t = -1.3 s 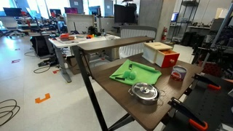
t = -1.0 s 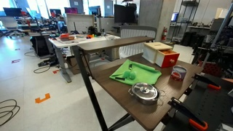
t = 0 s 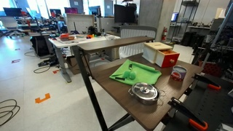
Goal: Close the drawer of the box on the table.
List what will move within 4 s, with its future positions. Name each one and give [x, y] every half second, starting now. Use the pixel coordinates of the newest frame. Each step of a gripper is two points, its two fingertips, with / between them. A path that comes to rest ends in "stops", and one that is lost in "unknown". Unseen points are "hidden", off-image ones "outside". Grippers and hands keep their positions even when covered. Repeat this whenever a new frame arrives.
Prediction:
red-fronted wooden drawer: [165, 57] [165, 57] [165, 57] [164, 57] [162, 56] [160, 55] [158, 54] stops
gripper: outside [213, 38]/[203, 40] [198, 52]/[186, 55] [190, 56]/[177, 58] [183, 58]/[170, 60] [177, 57]/[165, 59] [173, 55]/[161, 56] [172, 56]/[160, 57] unknown

